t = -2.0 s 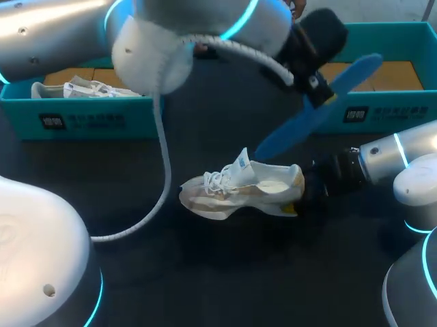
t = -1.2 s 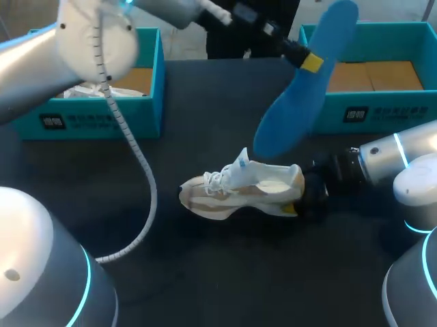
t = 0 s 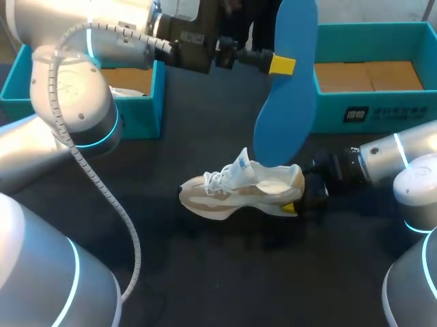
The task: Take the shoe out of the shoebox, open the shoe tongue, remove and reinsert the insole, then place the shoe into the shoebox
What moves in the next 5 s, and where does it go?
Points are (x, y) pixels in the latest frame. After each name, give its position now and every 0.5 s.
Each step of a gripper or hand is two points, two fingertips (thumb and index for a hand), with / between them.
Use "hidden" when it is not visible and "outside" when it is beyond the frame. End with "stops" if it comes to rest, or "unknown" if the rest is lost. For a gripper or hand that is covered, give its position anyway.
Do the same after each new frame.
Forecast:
blue and black insole: (287, 83) (287, 88) (277, 104) (270, 123) (264, 134) stops
hand of bystander on the left: (240, 7)/(231, 13) (245, 5)/(238, 9) (242, 4)/(234, 8) (246, 6)/(238, 9) (247, 7)/(239, 10) (243, 5)/(236, 9) (245, 5)/(238, 9) stops
robot's left gripper: (293, 67)/(293, 67) (290, 67)/(290, 67) (281, 78)/(281, 78) (273, 100)/(273, 99) (264, 107)/(264, 107) stops
robot's right gripper: (281, 208)/(278, 183) (281, 208)/(278, 183) (281, 208)/(278, 183) (281, 208)/(278, 183) (281, 208)/(278, 183) (281, 209)/(278, 182) (284, 208)/(281, 181) (290, 203)/(290, 175) (294, 194)/(296, 167) (292, 184)/(295, 157) (287, 180)/(290, 152)

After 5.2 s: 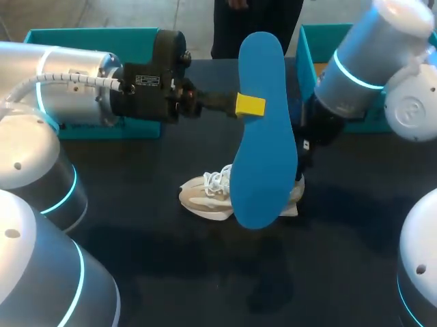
white and beige sneaker: (244, 190) (244, 190) (244, 190) (244, 190) (244, 190) (244, 190) (243, 187) (239, 179) (237, 163) (234, 161) (241, 160)
hand of bystander on the left: (248, 6)/(240, 10) (244, 8)/(236, 12) (240, 11)/(231, 14) (214, 12)/(209, 19) (178, 7)/(175, 14) (171, 6)/(169, 14) (172, 7)/(170, 15) (172, 7)/(170, 15) (172, 6)/(170, 14) (173, 7)/(171, 15) (170, 7)/(167, 15)
robot's right gripper: (286, 180)/(288, 152) (285, 182)/(287, 152) (284, 182)/(286, 152) (276, 177)/(278, 148) (265, 179)/(266, 152) (259, 184)/(261, 162) (261, 176)/(262, 173) (260, 169)/(261, 168) (257, 164)/(258, 164) (256, 165)/(257, 164) (262, 169)/(263, 169)

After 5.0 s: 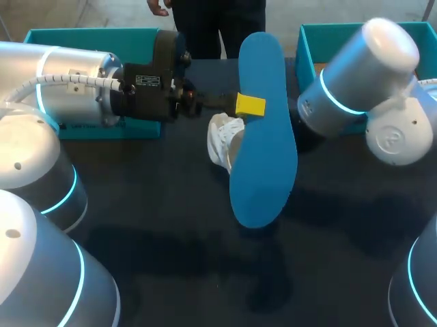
blue and black insole: (264, 135) (264, 135) (264, 135) (264, 135) (264, 135) (264, 135) (264, 135) (264, 135) (264, 135) (255, 130) (245, 123)
white and beige sneaker: (241, 160) (241, 169) (240, 174) (239, 177) stops
robot's left gripper: (264, 108)/(264, 108) (264, 108)/(264, 108) (264, 108)/(264, 108) (264, 108)/(264, 108) (264, 108)/(264, 108) (264, 108)/(264, 108) (264, 108)/(264, 108) (264, 108)/(264, 108) (264, 108)/(264, 108) (259, 112)/(259, 112) (236, 126)/(236, 127)
robot's right gripper: (262, 169)/(263, 169) (262, 177)/(264, 177) (255, 183)/(257, 183) (255, 188)/(256, 188) (239, 177)/(261, 183) (248, 173)/(275, 182) (256, 147)/(276, 162) (278, 123)/(288, 143) (285, 112)/(289, 135) stops

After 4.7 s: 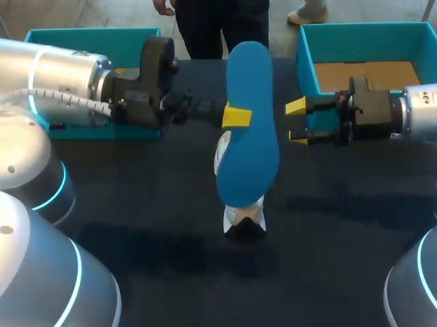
blue and black insole: (249, 127) (242, 121) (236, 115) (234, 124) (227, 134) (231, 137) (242, 133) (250, 129) (254, 124) (256, 128) (259, 138)
hand of bystander on the left: (175, 7)/(173, 15) (174, 6)/(171, 15) (172, 6)/(169, 14) (181, 12)/(177, 19) (193, 12)/(189, 18) (213, 12)/(209, 20) (220, 14)/(214, 23) (232, 19)/(226, 30) (235, 20)/(230, 32) stops
hand of bystander on the right: outside outside outside outside outside outside (305, 21)/(312, 24) (308, 19)/(314, 24) (308, 19)/(313, 24) (308, 17)/(313, 21) (311, 14)/(315, 16)
robot's left gripper: (249, 118)/(248, 119) (232, 126)/(232, 128) (235, 116)/(235, 118) (233, 122)/(233, 124) (224, 137)/(224, 139) (227, 141)/(227, 143) (243, 138)/(242, 139) (252, 133)/(252, 134) (255, 134)/(254, 135) (253, 129)/(247, 148) (237, 115)/(219, 147)
robot's right gripper: (286, 112)/(289, 135) (286, 112)/(289, 135) (286, 112)/(290, 135) (286, 112)/(289, 135) (286, 112)/(289, 135) (277, 107)/(280, 132) (261, 104)/(264, 130) (256, 111)/(257, 122) (257, 114)/(257, 116) (261, 118)/(261, 119) (262, 128)/(262, 129)

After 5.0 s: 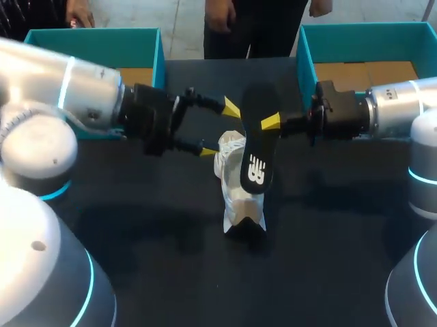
blue and black insole: (259, 138) (255, 140) (251, 142) (248, 144) (246, 146) (244, 148) (243, 149) (245, 149) (250, 147) (256, 145) (258, 143)
hand of bystander on the right: (311, 14)/(315, 16) (309, 15)/(314, 19) (308, 17)/(313, 21) (306, 18)/(312, 23) (305, 18)/(310, 23) (303, 18)/(308, 23) outside outside outside outside outside
robot's left gripper: (237, 115)/(219, 147) (234, 102)/(206, 130) (239, 96)/(202, 117) (241, 91)/(201, 107) (255, 92)/(212, 102) (264, 90)/(220, 96) (267, 90)/(223, 95) (269, 83)/(224, 91) (249, 86)/(207, 100) (226, 86)/(193, 108) (214, 85)/(192, 114)
robot's right gripper: (262, 128)/(262, 129) (257, 134)/(257, 135) (253, 132)/(253, 133) (251, 135)/(251, 136) (247, 137)/(247, 138) (244, 138)/(245, 139) (245, 138)/(245, 139) (245, 139)/(245, 140) (254, 135)/(255, 136) (259, 133)/(259, 134) (260, 131)/(260, 133)

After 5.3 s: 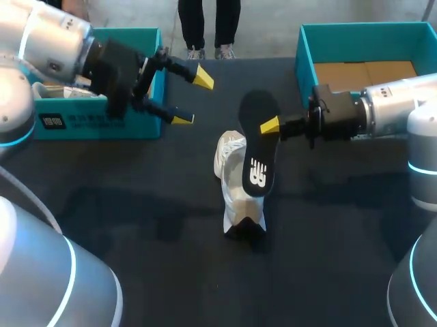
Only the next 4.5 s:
blue and black insole: (259, 142) (257, 137) (248, 133) (244, 135) (240, 137) (242, 138) (242, 138) (241, 138) stops
robot's left gripper: (211, 88)/(193, 118) (212, 102)/(202, 133) (218, 105)/(215, 133) (229, 107)/(229, 124) (236, 107)/(235, 121) (237, 107)/(237, 121) (242, 109)/(241, 122) (243, 113)/(242, 122) (243, 118)/(243, 120) (240, 120)/(240, 122)
robot's right gripper: (261, 131)/(261, 133) (260, 126)/(260, 128) (250, 122)/(251, 123) (241, 125)/(241, 126) (240, 126)/(240, 127) (243, 126)/(243, 127) (243, 126)/(243, 127) (242, 127)/(242, 128) (243, 127)/(243, 128) (248, 123)/(250, 137)

